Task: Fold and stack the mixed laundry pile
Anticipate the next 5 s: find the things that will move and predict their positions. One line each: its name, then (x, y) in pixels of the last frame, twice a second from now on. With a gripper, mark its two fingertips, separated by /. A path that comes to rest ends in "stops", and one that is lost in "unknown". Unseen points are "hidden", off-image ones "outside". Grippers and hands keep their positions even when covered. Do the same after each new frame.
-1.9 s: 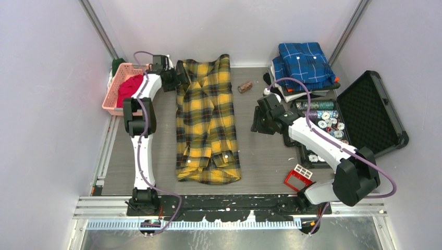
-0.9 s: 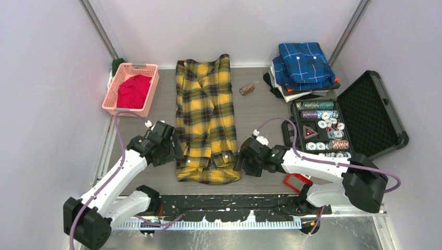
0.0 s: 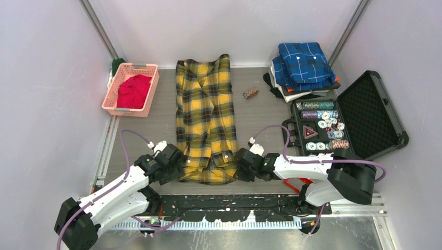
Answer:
yellow plaid shirt: (207, 122) (207, 122) (210, 123) (210, 117) (209, 108) (209, 101) stops
brown poker chip roll: (251, 93) (253, 96) (256, 99) (258, 103) (261, 107) (264, 111) (269, 115) (274, 119) stops
robot's left gripper: (170, 179)/(182, 174) (183, 174)/(183, 174) (187, 178)/(188, 178) (184, 158)/(185, 158) (184, 135)/(184, 135) (184, 113)/(185, 113) (184, 109)/(185, 108) (182, 107)/(190, 104) (184, 92)/(196, 90) (200, 120)/(209, 119) (200, 121)/(209, 121)
robot's right gripper: (235, 177)/(235, 177) (237, 176)/(237, 176) (244, 179)/(244, 179) (238, 148)/(238, 148) (242, 124)/(242, 124) (237, 106)/(237, 106) (235, 100)/(235, 100) (234, 100)/(234, 100) (232, 95)/(232, 95) (228, 89)/(237, 90) (234, 103)/(235, 103)

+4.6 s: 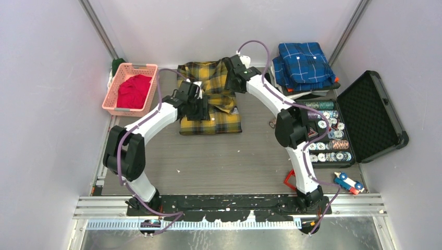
robot's left gripper: (201, 119)/(209, 118) (200, 124)/(209, 124) (194, 119)/(210, 118) (191, 119)/(202, 118) (192, 124)/(202, 124) (193, 141)/(202, 141) (194, 135)/(204, 135) (184, 133)/(195, 132) (180, 131)/(191, 128) (188, 130)/(189, 129) (187, 132)/(189, 131)
robot's right gripper: (229, 89)/(238, 90) (232, 108)/(233, 108) (225, 117)/(226, 117) (217, 120)/(217, 120) (219, 102)/(219, 102) (217, 110)/(219, 110) (214, 97)/(216, 97) (221, 90)/(224, 91) (202, 120)/(204, 120) (199, 120)/(200, 120) (200, 99)/(203, 99)

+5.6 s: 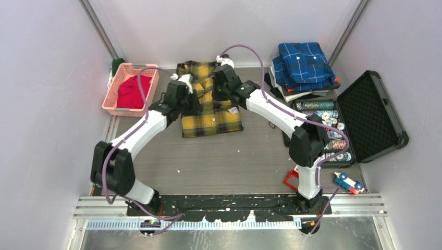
yellow plaid shirt: (209, 97) (209, 97) (209, 97) (209, 97) (208, 99) (208, 99) (208, 99) (208, 99) (208, 101) (211, 110) (210, 122)
robot's left gripper: (198, 110)/(202, 109) (211, 118)/(214, 117) (202, 112)/(212, 112) (200, 123)/(208, 124) (198, 129)/(207, 129) (175, 126)/(194, 124) (176, 143)/(191, 139) (180, 140)/(191, 136) (187, 136)/(188, 136) (190, 145)/(190, 145) (186, 162)/(187, 161)
robot's right gripper: (214, 95)/(215, 95) (224, 115)/(224, 115) (225, 110)/(226, 110) (221, 97)/(222, 98) (224, 93)/(225, 94) (231, 89)/(244, 91) (235, 129)/(245, 132) (236, 130)/(240, 132) (239, 131)/(239, 131) (245, 140)/(245, 140) (248, 151)/(248, 151)

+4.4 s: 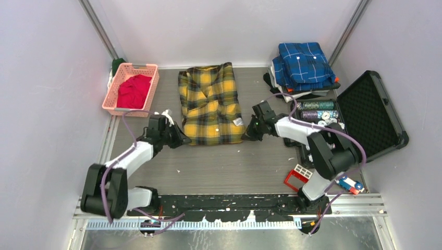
yellow plaid shirt: (211, 106) (211, 121) (210, 124) (211, 120) (212, 118) (211, 115) (205, 112) (202, 110) stops
robot's left gripper: (189, 140)/(190, 140) (188, 158)/(188, 158) (184, 155)/(184, 155) (186, 134)/(186, 134) (184, 114)/(184, 114) (184, 102)/(185, 101) (182, 101)/(182, 100) (167, 98)/(179, 87) (190, 104)/(196, 102) (201, 121)/(205, 119) (200, 122)/(207, 120)
robot's right gripper: (243, 138)/(243, 138) (247, 147)/(247, 147) (248, 141)/(248, 141) (250, 118)/(250, 118) (242, 98)/(242, 98) (237, 89)/(237, 89) (232, 84)/(238, 88) (230, 79)/(234, 81) (204, 95)/(204, 95) stops

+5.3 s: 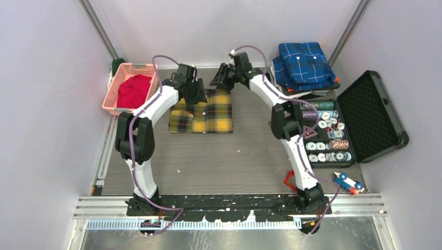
yellow plaid shirt: (202, 111) (201, 110) (201, 109) (201, 109) (201, 110) (211, 125) (221, 140) (221, 140) (221, 139) (220, 138) (219, 136)
robot's left gripper: (198, 103)/(206, 101) (194, 98)/(198, 96) (190, 99)/(194, 97) (178, 93)/(193, 89) (181, 111)/(194, 108) (186, 123)/(198, 120) (195, 140)/(209, 140) (205, 123)/(210, 123) (197, 121)/(201, 121) (197, 122)/(201, 122) (187, 115)/(202, 115)
robot's right gripper: (210, 85)/(216, 88) (215, 90)/(215, 90) (214, 104)/(214, 104) (216, 100)/(216, 100) (213, 86)/(213, 86) (222, 104)/(222, 104) (238, 118)/(240, 119) (246, 112)/(246, 112) (248, 120)/(248, 120) (247, 117)/(247, 117) (248, 113)/(248, 113)

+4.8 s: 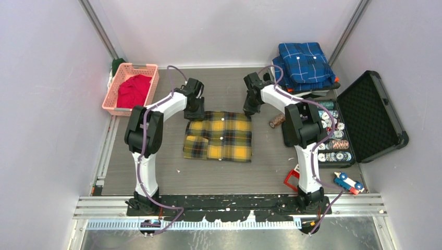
yellow plaid shirt: (218, 136) (219, 136) (218, 136) (218, 137) (218, 137) (218, 133) (218, 129) stops
robot's left gripper: (193, 119)/(201, 119) (188, 106)/(202, 106) (195, 141)/(203, 141) (189, 149)/(197, 149) (179, 134)/(196, 135) (232, 138)/(244, 147) (243, 159)/(252, 169) (247, 161)/(247, 161) (243, 152)/(244, 153) stops
robot's right gripper: (247, 115)/(247, 115) (244, 104)/(248, 105) (231, 143)/(231, 143) (241, 154)/(241, 154) (250, 135)/(261, 138) (266, 119)/(277, 125) (281, 117)/(291, 125) (277, 119)/(286, 126) (259, 122)/(268, 133) (247, 125)/(255, 136) (240, 121)/(246, 130)

